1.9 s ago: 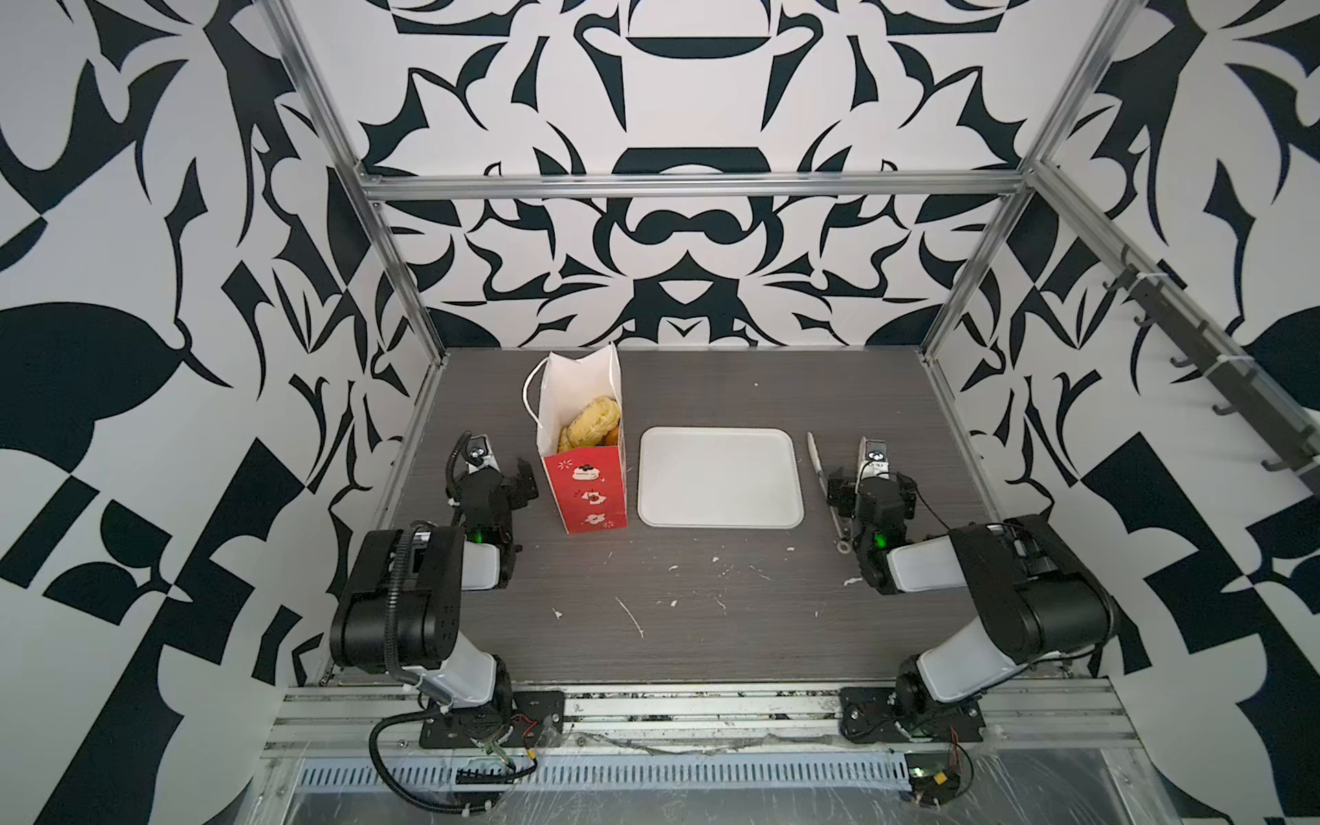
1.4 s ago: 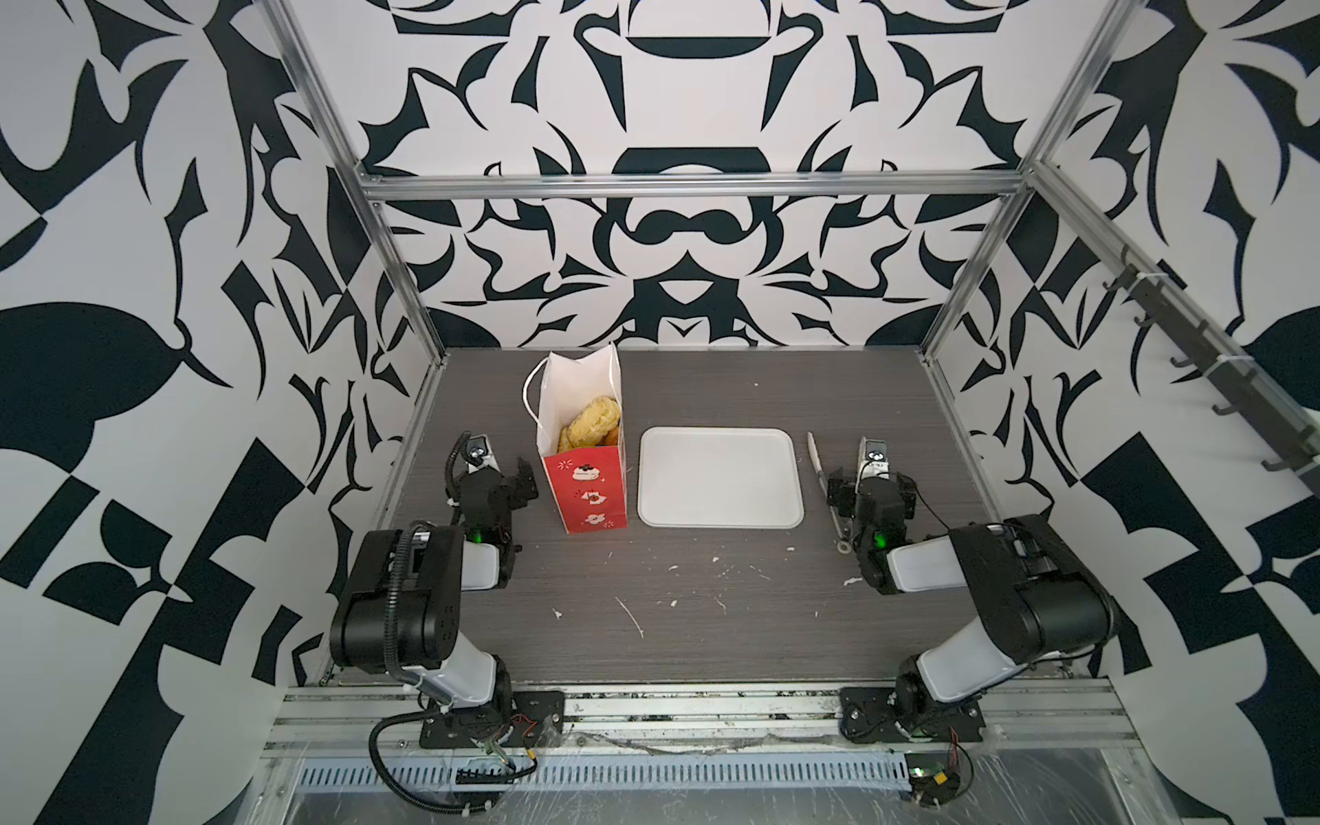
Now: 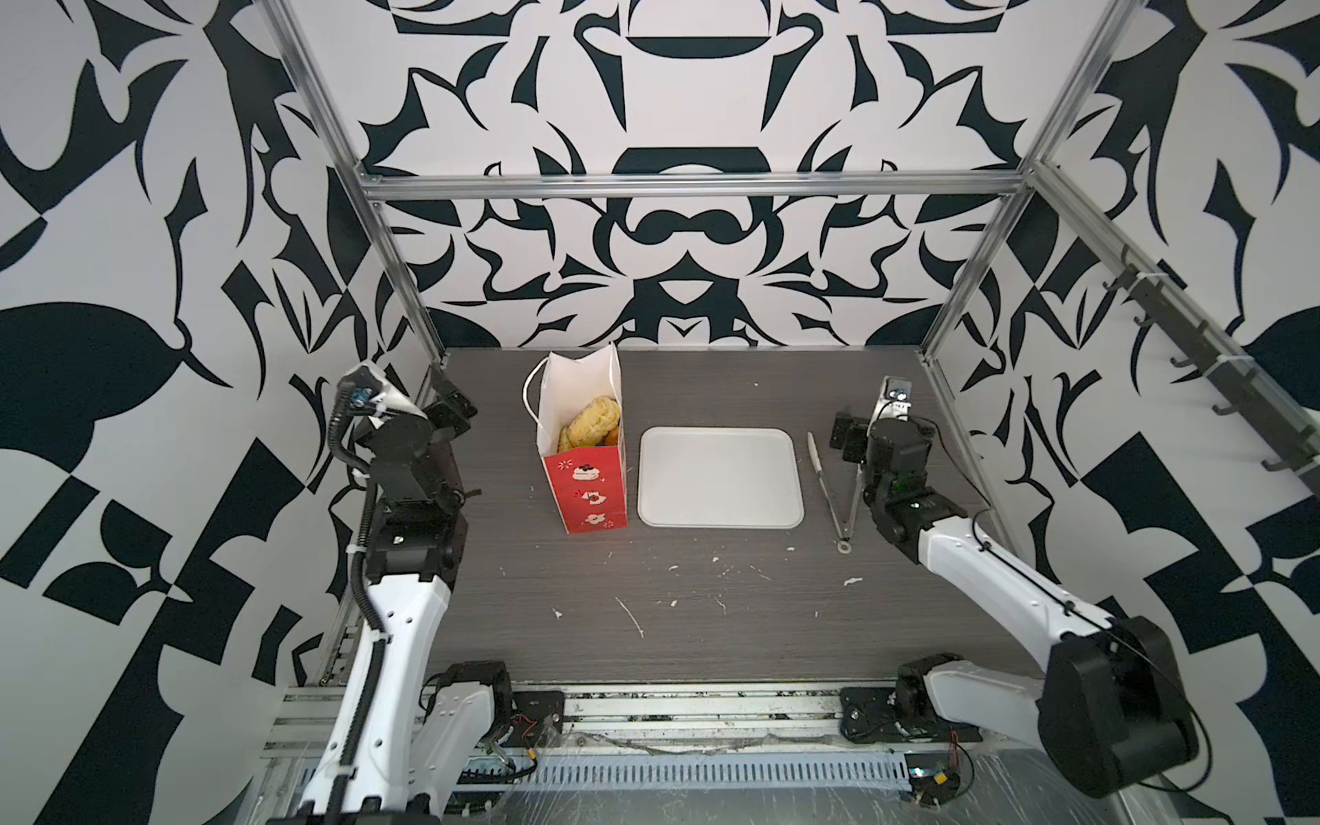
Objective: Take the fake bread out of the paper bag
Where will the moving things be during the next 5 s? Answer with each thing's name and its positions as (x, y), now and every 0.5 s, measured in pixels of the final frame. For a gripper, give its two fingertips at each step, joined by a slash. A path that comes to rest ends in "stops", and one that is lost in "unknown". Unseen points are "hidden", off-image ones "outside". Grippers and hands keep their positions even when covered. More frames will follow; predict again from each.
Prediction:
red and white paper bag: (584, 441) (584, 441) (584, 441) (584, 441) (582, 441) (573, 422) (565, 406) (585, 410) (618, 422) (646, 434) (629, 437)
short yellow bread: (590, 423) (590, 423) (590, 423) (590, 423) (589, 423) (578, 406) (573, 388) (593, 396) (622, 415) hidden hidden
long ridged golden bread: (592, 437) (592, 437) (592, 437) (592, 437) (591, 437) (580, 426) (570, 407) hidden hidden hidden hidden
robot's left gripper: (385, 398)/(438, 366) (475, 424)/(526, 416) (514, 414)/(555, 409) (527, 400)/(558, 397) (537, 399)/(546, 398) (542, 376)/(544, 376) (538, 330)/(540, 330) (578, 350)/(579, 350) (612, 359)/(613, 360) (656, 391)/(657, 392) (657, 399)/(658, 399)
robot's right gripper: (846, 410)/(905, 419) (763, 458)/(815, 452) (738, 487)/(788, 475) (739, 488)/(788, 476) (740, 499)/(788, 488) (742, 500)/(790, 489) (753, 492)/(803, 480) (773, 482)/(827, 475) (814, 487)/(871, 493) (837, 508)/(893, 521) (820, 512)/(871, 520)

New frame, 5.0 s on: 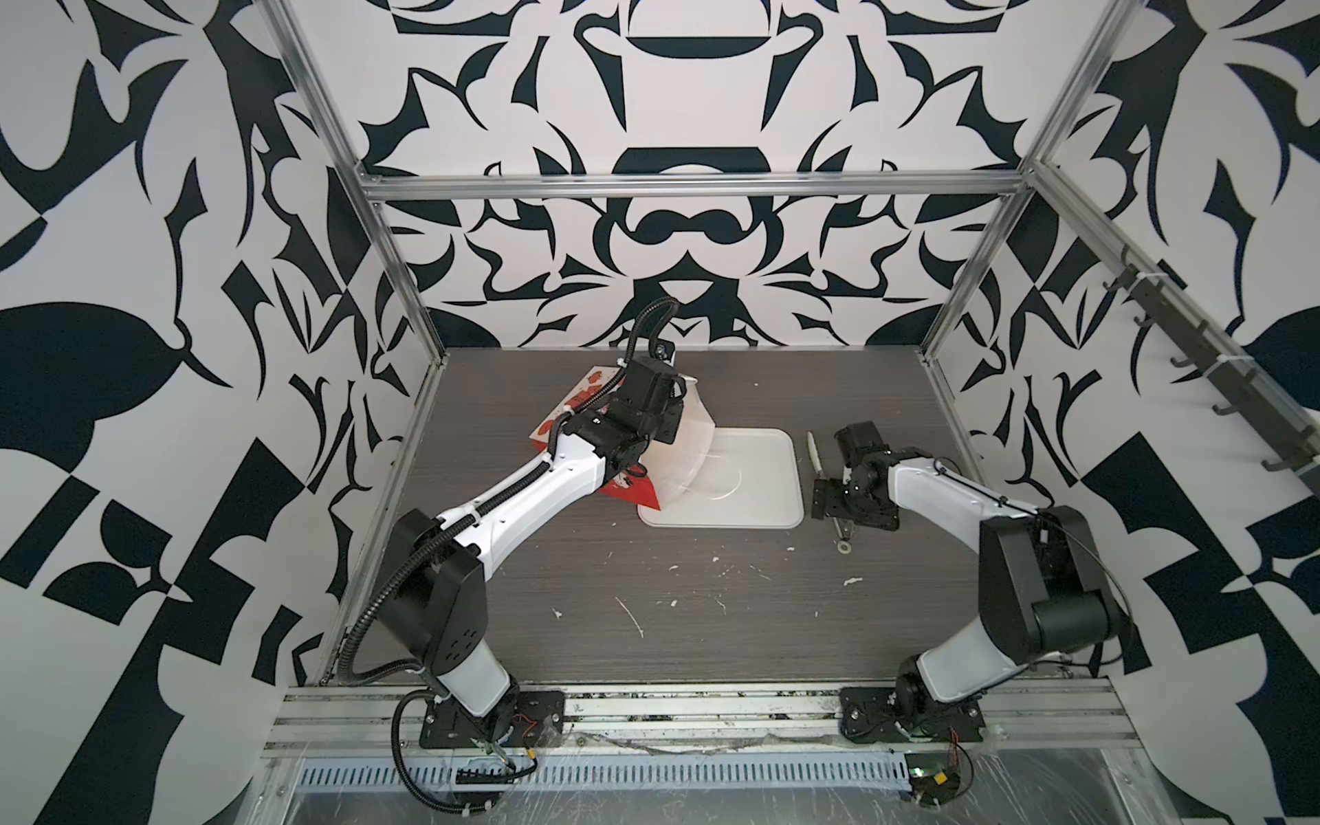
metal tongs with pale tips: (837, 489) (837, 489) (844, 505) (776, 484) (731, 498) (719, 496) (716, 493) (711, 491) (707, 491) (695, 486) (672, 474)
robot's right gripper: (820, 512)/(871, 520) (822, 498)/(854, 504) (834, 515)/(844, 516) (752, 507)/(760, 503) (721, 521)/(728, 516) (715, 514)/(726, 506) (713, 512)/(726, 503) (707, 508)/(722, 499) (707, 510)/(722, 499) (706, 494)/(722, 479) (699, 486)/(717, 467)

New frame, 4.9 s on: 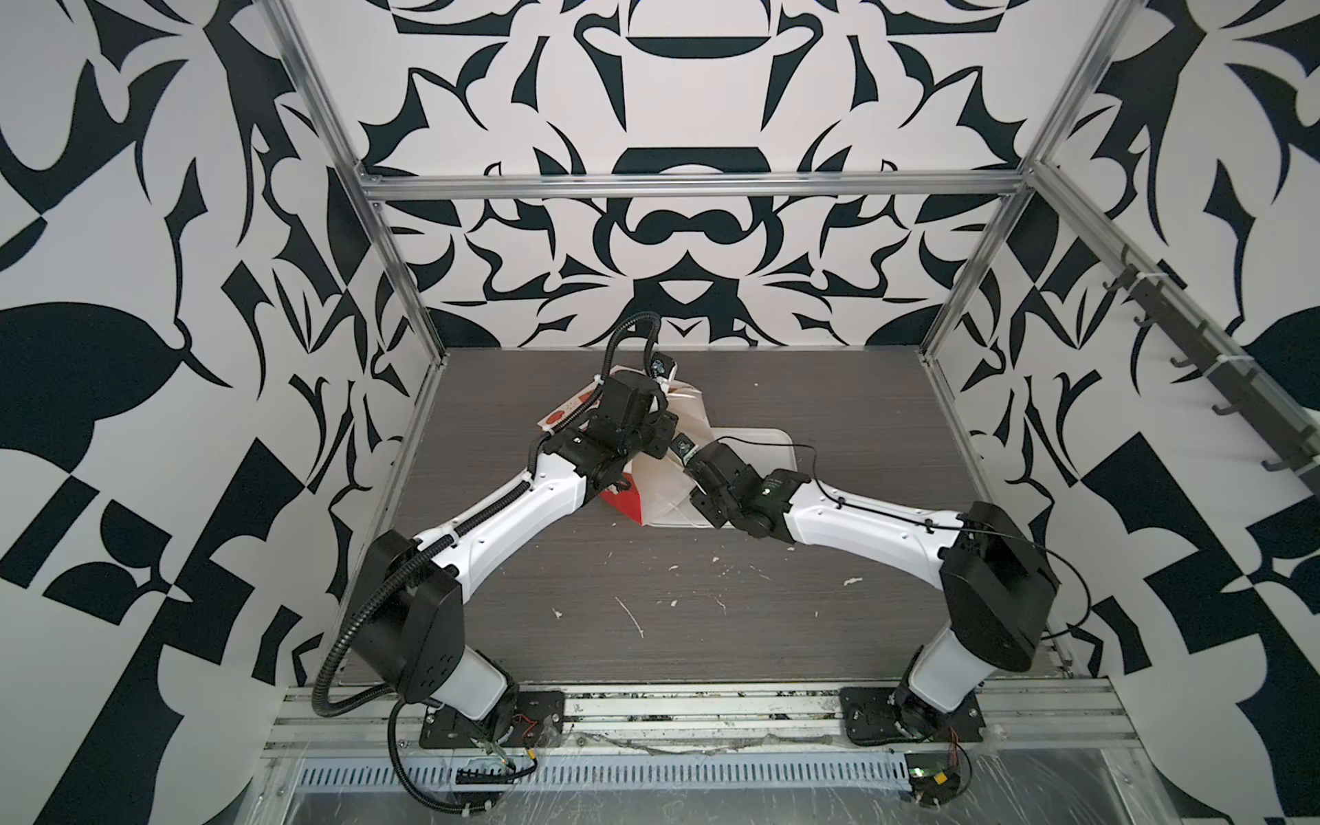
red and white paper bag: (627, 443) (625, 443) (624, 442) (623, 442) (623, 443) (625, 443) (625, 441) (614, 438) (589, 433) (581, 436) (577, 437)
metal tongs with pale tips: (676, 476) (660, 468) (653, 463) (652, 461) (670, 470) (704, 482) (729, 492) (748, 509) (774, 527) (773, 521) (770, 514)
short yellow bread: hidden hidden hidden hidden hidden (653, 441) (669, 443) (681, 444) (713, 463) (714, 470) (709, 475)
robot's left gripper: (659, 409)/(660, 409) (658, 407)/(659, 408) (658, 408)/(660, 409) (657, 409)/(658, 409) (657, 405)/(659, 405) (659, 406)/(660, 407) (659, 410)/(660, 410) (647, 404)/(648, 404) (619, 392)/(620, 392) (606, 394)/(607, 395) (605, 394)/(607, 394)
robot's right gripper: (703, 489)/(720, 472) (690, 485)/(709, 465) (685, 481)/(703, 463) (687, 480)/(699, 470) (688, 488)/(699, 479) (712, 486)/(723, 483) (719, 502)/(727, 506) (744, 514)/(749, 518) (769, 532)/(775, 537) (759, 528)/(765, 535) (773, 522)/(786, 532)

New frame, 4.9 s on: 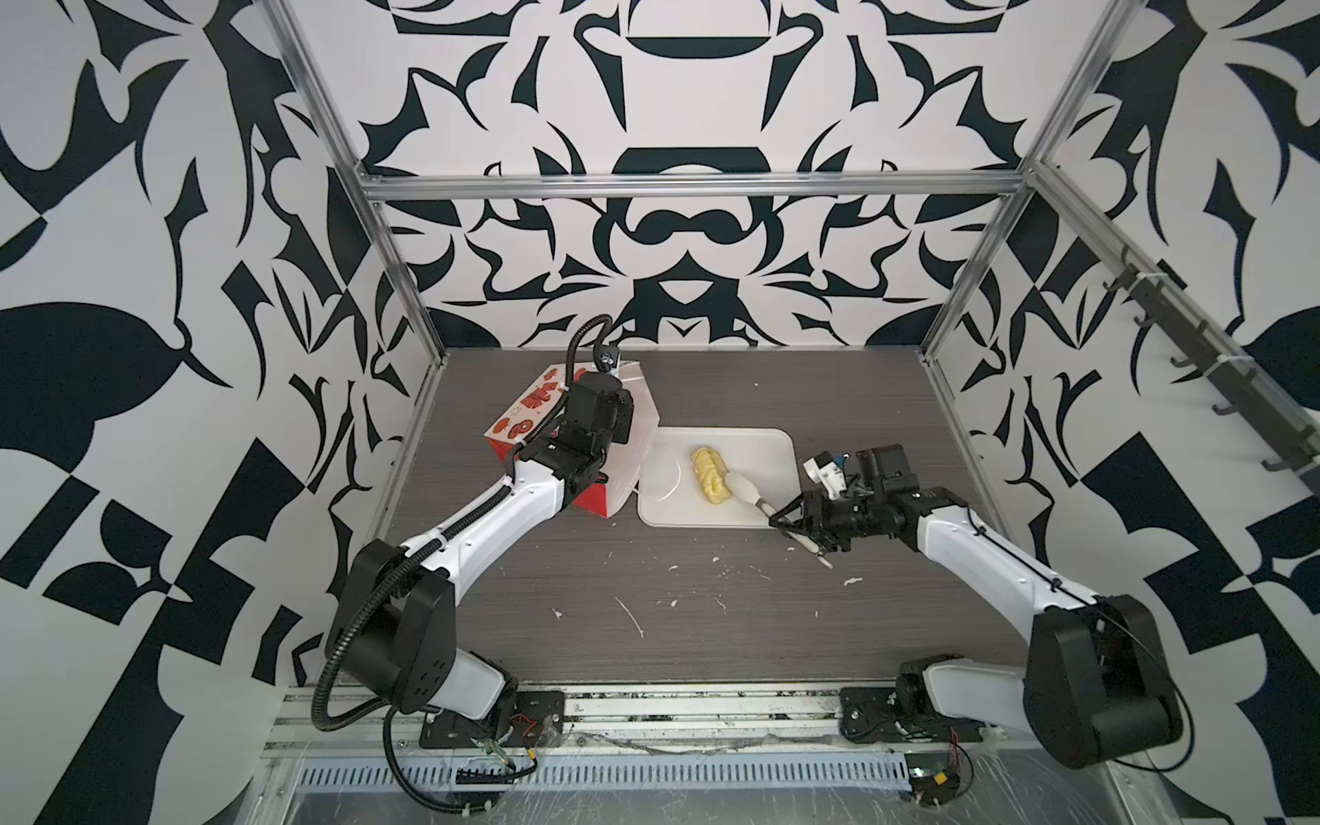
metal tongs with pale tips: (773, 516) (755, 508) (738, 500) (734, 493) (733, 498) (737, 504) (747, 510) (760, 516) (776, 522) (793, 529) (806, 526)
short yellow bread: (709, 474) (705, 476) (701, 478) (702, 477) (703, 474) (704, 474) (708, 475) (718, 476) (735, 477) stops
robot's right gripper: (771, 522)/(783, 532) (779, 508)/(794, 515) (731, 513)/(750, 507) (726, 507)/(746, 499) (724, 512)/(746, 503) (727, 522)/(749, 511) (734, 523)/(747, 515) (766, 525)/(777, 523) (766, 531)/(778, 533) (782, 538)/(800, 540) (804, 534)/(822, 534)

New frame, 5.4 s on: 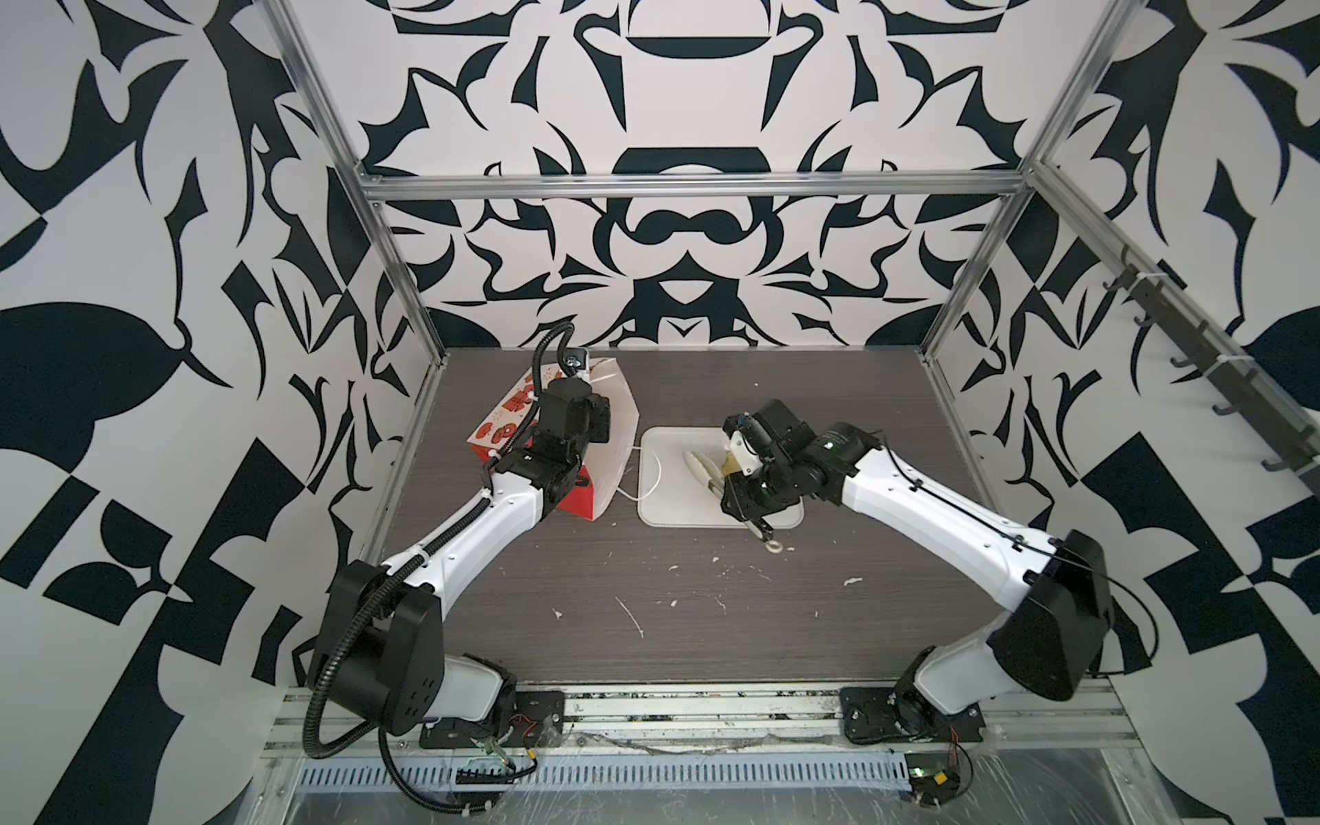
red and white paper bag: (559, 435) (559, 435) (559, 435) (559, 435) (559, 435) (565, 438) (572, 442) (582, 452) stops
metal tongs with pale tips: (732, 499) (759, 503) (792, 509) (771, 505) (788, 505) (737, 489) (687, 475) (655, 482) (634, 480) (621, 475) (617, 478)
short yellow bread: (732, 476) (745, 476) (767, 478) (769, 476) stops
robot's left gripper: (584, 393)/(586, 394) (584, 394)/(586, 394) (584, 394)/(586, 394) (585, 394)/(586, 394) (586, 395)/(587, 395) (590, 398)/(591, 398) (599, 401)/(600, 401) (619, 423)/(620, 424) stops
robot's right gripper: (725, 506)/(741, 502) (749, 511)/(764, 510) (782, 520)/(798, 519) (761, 513)/(776, 513) (778, 511)/(793, 512) (742, 495)/(756, 493) (681, 487)/(692, 482) (651, 496)/(663, 494) (638, 497)/(655, 496) (623, 494)/(638, 495) (620, 501)/(636, 503)

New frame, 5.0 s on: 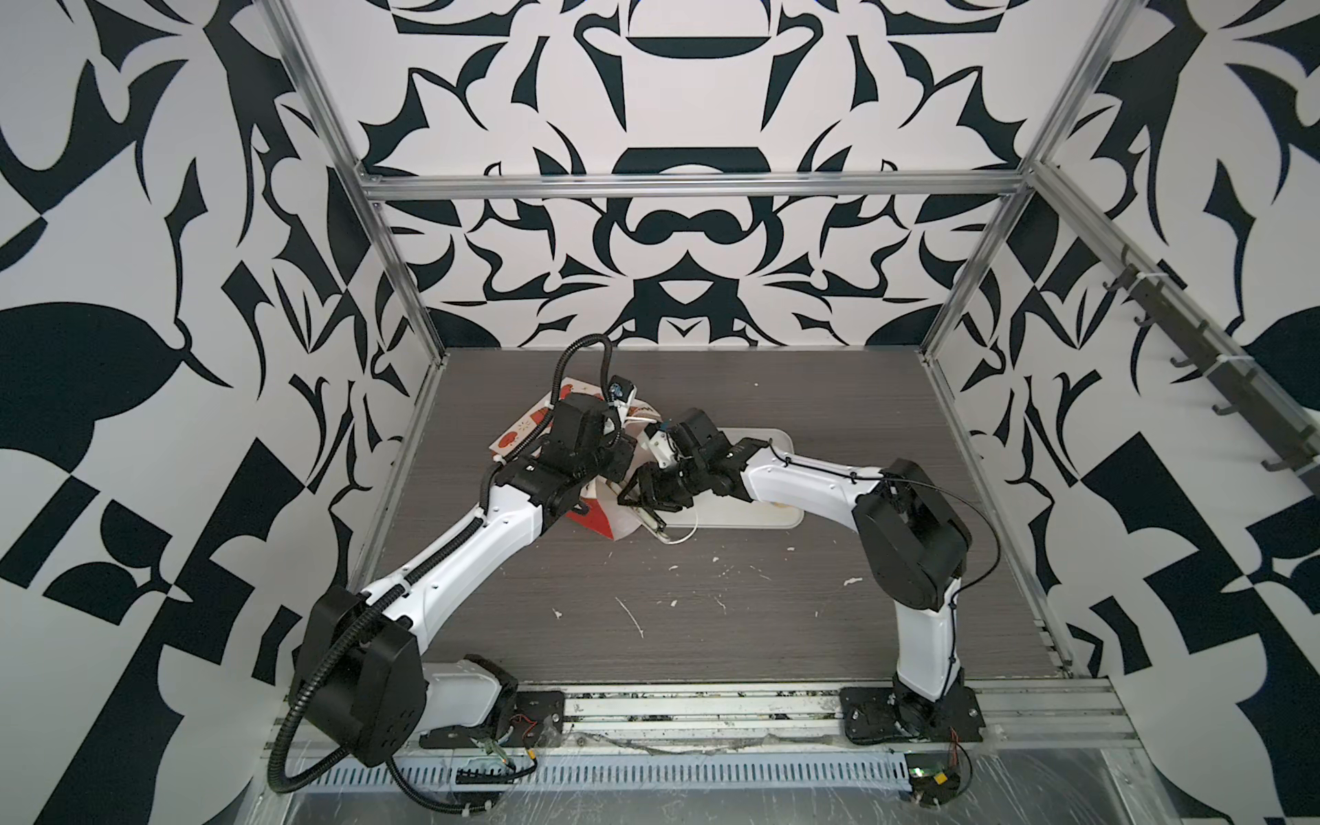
metal tongs with pale tips: (617, 478) (616, 479) (615, 483) (636, 492) (672, 509) (709, 521) (751, 524) (783, 510) (781, 498) (773, 492) (765, 487)
long ridged golden bread: hidden hidden hidden hidden (621, 476) (651, 480) (692, 476) (732, 470) (737, 469) stops
robot's right gripper: (620, 500)/(636, 503) (617, 503)/(632, 506) (617, 504)/(626, 506) (636, 506)/(645, 507) (669, 519)/(678, 519) (705, 537)/(714, 536) (746, 531)/(755, 530) (781, 520)/(791, 518) (775, 510)/(786, 507) (778, 500)/(796, 495) (747, 505)/(764, 501)

